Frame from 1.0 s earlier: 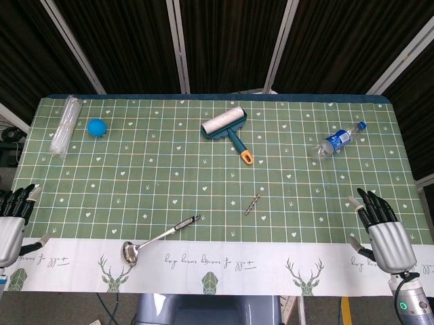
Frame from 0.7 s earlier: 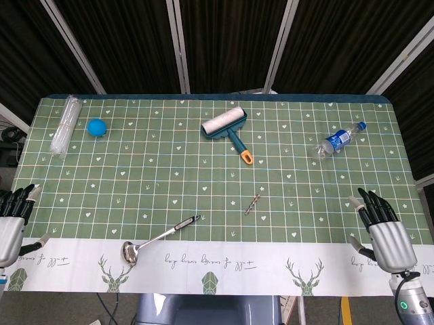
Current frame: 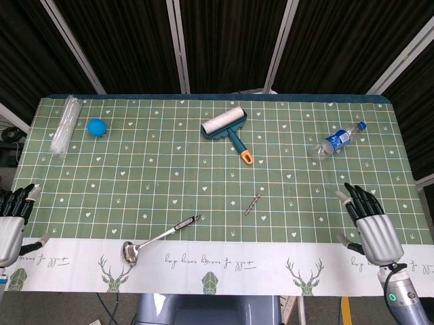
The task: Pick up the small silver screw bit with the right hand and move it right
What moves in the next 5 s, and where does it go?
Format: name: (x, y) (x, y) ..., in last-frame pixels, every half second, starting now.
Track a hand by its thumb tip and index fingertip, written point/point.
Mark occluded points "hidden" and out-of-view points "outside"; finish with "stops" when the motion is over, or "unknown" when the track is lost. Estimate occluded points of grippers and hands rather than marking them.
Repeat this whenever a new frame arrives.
right robot hand: (338, 235)/(337, 192) (295, 227)/(290, 183) (275, 219)/(273, 177) (265, 217)/(262, 177) (256, 214)/(256, 176) (252, 213)/(251, 177) (247, 209)/(246, 173) (242, 205)/(243, 174) (242, 210)/(242, 189) (242, 211)/(240, 194) (241, 210)/(238, 195)

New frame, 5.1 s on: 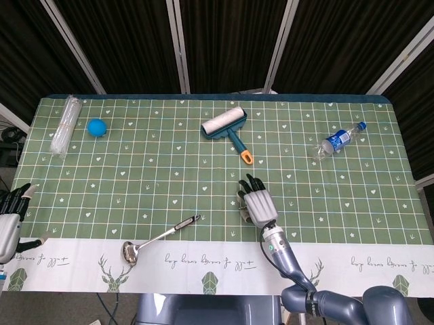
small silver screw bit: (250, 206) (250, 206) (250, 206) (249, 206) (254, 199) (264, 192) (273, 185) (279, 179) (282, 175) (286, 175) (289, 177)
right robot hand: (241, 209)/(238, 196) (241, 209)/(239, 198) (241, 208)/(240, 199) (241, 208)/(239, 200) (245, 200)/(245, 193) (256, 192)/(256, 186) (267, 185)/(268, 180) (277, 179)/(278, 174) (280, 176)/(282, 172) (284, 177)/(285, 173) (288, 179)/(288, 175)

